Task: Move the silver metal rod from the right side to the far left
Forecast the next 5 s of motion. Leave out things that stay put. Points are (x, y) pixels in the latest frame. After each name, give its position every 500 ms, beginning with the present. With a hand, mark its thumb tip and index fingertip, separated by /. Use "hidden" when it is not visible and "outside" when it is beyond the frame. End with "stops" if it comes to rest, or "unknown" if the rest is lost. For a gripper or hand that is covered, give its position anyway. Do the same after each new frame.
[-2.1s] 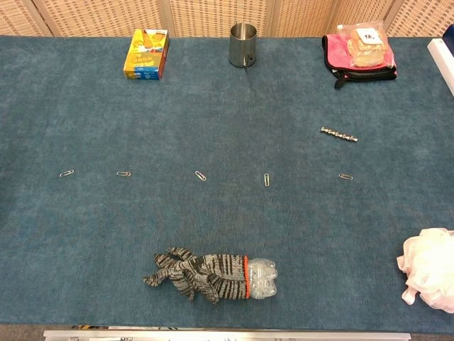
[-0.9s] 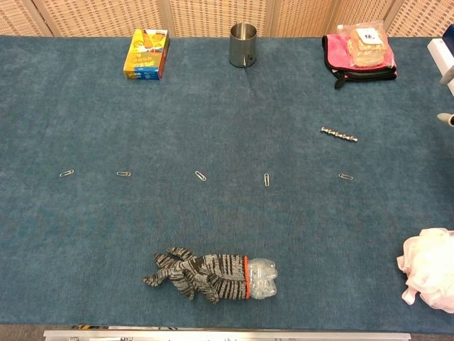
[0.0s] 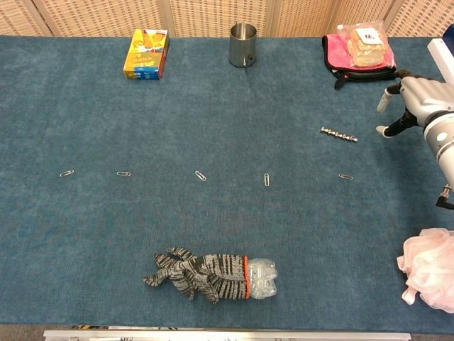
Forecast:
right robot hand: (377, 129)/(379, 111) (363, 137)/(364, 123) (360, 139)/(363, 128) (365, 132)/(368, 123) (358, 131)/(359, 118) (354, 136)/(357, 126) (362, 140)/(365, 131) (360, 147)/(365, 130) (359, 139)/(363, 131) (359, 139)/(362, 132) (355, 142)/(357, 132)

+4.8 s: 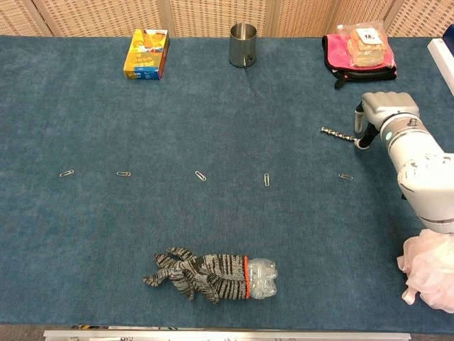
silver beaded metal rod: (339, 134) (339, 134) (339, 134) (339, 134) (339, 134) (339, 134) (337, 135) (337, 133) (347, 131) (362, 136) (362, 153)
right robot hand: (356, 141)/(358, 132) (353, 143)/(354, 132) (350, 144)/(351, 133) (351, 142)/(353, 135) (351, 142)/(352, 136) (350, 142)/(352, 136) (349, 142)/(350, 136) (349, 140)/(350, 133) (358, 136)/(360, 129) (374, 138)/(375, 131) (374, 155)/(374, 148)

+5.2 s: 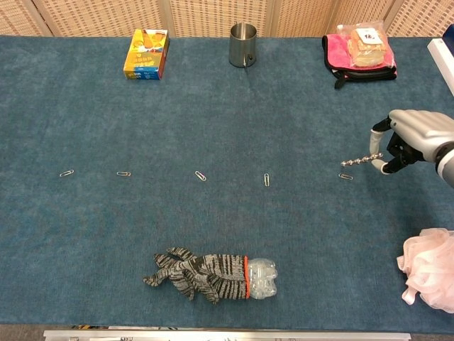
silver beaded metal rod: (362, 160) (368, 169) (359, 162) (336, 137) (301, 119) (268, 106) (233, 102) (200, 104) (179, 111) (162, 133) (165, 132)
silver paper clip: (345, 176) (345, 175) (339, 166) (317, 142) (285, 126) (254, 114) (221, 112) (191, 114) (174, 115) (165, 116) (170, 116)
right robot hand: (374, 162)/(374, 154) (379, 171)/(379, 163) (369, 163)/(369, 155) (345, 137)/(345, 130) (310, 118)/(309, 111) (275, 104)/(274, 97) (239, 100)/(237, 93) (205, 102)/(202, 95) (181, 105)/(176, 93) (166, 115)/(148, 77) (206, 100)/(187, 54)

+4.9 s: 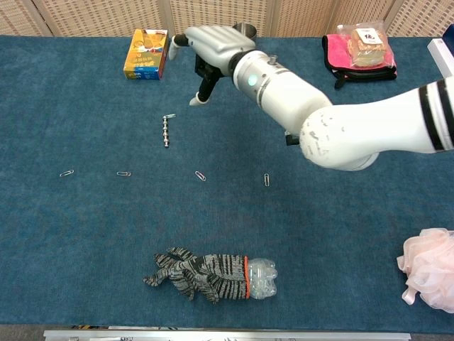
right robot hand: (191, 104)/(172, 59) (266, 87)/(248, 36) (344, 92)/(327, 38) (398, 90)/(384, 33) outside outside outside outside outside outside outside
left robot hand: outside outside outside (42, 133)/(62, 106) (84, 129)/(106, 112) (115, 127)/(138, 120) (128, 128)/(150, 127) (139, 132)/(166, 129) (140, 141)/(167, 136) (143, 144)/(169, 140) (145, 142)/(171, 138)

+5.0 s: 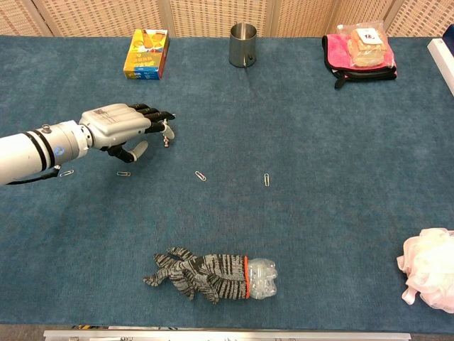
silver beaded metal rod: (165, 132) (157, 127) (147, 122) stops
silver paper clip: (170, 116) (164, 112) (158, 111) (158, 111) (160, 114) (161, 117) stops
left robot hand: (146, 142)/(172, 138) (133, 139)/(159, 134) (114, 131)/(138, 125) (114, 134)/(138, 129) (110, 134)/(135, 128) (103, 120)/(128, 111) (107, 115)/(119, 101) (122, 107)/(125, 98) (129, 107)/(133, 97) (128, 113)/(129, 107) (128, 122)/(128, 112)

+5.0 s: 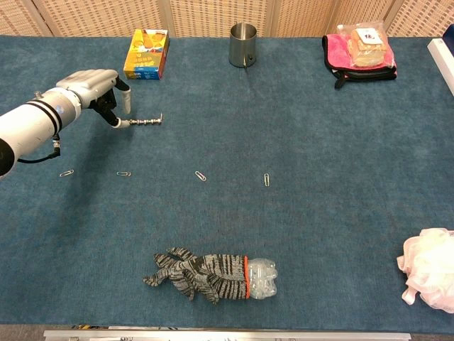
left robot hand: (128, 123)/(128, 112) (133, 121)/(130, 110) (134, 125)/(135, 109) (135, 125)/(135, 111) (137, 125)/(134, 114) (136, 126)/(134, 116) (136, 124)/(135, 118) (136, 123)/(135, 118) (137, 123)/(135, 118) (134, 123)/(133, 117) (130, 121)/(128, 117)

